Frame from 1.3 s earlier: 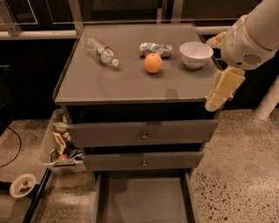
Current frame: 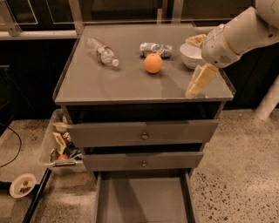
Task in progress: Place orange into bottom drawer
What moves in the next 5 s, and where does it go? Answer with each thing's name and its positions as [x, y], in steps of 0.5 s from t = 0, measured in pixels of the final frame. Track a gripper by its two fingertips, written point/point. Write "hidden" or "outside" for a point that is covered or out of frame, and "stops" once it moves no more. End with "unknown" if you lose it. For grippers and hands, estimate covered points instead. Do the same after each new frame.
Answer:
robot gripper: [188, 95]/[186, 40] [179, 91]/[183, 42] [172, 87]/[177, 45] [164, 86]/[170, 47] [159, 85]/[165, 47] [155, 85]/[160, 47] [153, 81]/[157, 51] [151, 77]/[155, 56] stops

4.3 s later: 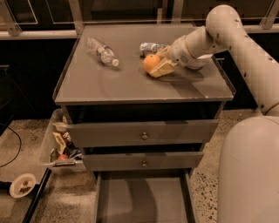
orange: [152, 64] [152, 66] [155, 69] [159, 75] [168, 91] [176, 113] [183, 135] [181, 140] [176, 155] [171, 171] [168, 179]
robot gripper: [151, 74]/[155, 55] [151, 76]/[155, 57] [154, 81]/[157, 60] [159, 88]/[161, 65] [168, 105]/[168, 80] [176, 126]/[176, 101] [183, 148]/[184, 123] [180, 153]/[181, 128] [175, 167]/[177, 145] [170, 182]/[172, 162] [167, 189]/[169, 170]

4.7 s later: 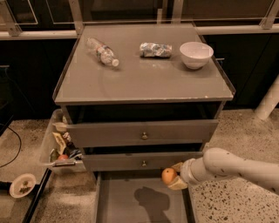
orange: [170, 176] [167, 180] [165, 183] [162, 188] [158, 196] [156, 198] [156, 199] [156, 199] [156, 199] [156, 198] [159, 195]
robot gripper: [169, 186]/[171, 168] [166, 190]/[169, 172] [164, 193]/[167, 176] [161, 198]/[164, 181] [156, 205]/[160, 189] [155, 207]/[158, 192] [154, 207]/[158, 193] [154, 207]/[158, 192] [154, 208]/[158, 192] [154, 211]/[160, 191] [155, 219]/[165, 185]

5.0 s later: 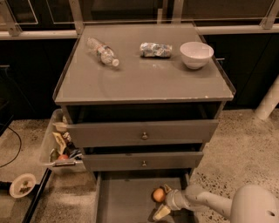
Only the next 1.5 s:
robot gripper: [155, 219]/[165, 185] [161, 221]/[170, 185] [169, 221]/[177, 186] [178, 221]/[185, 187]

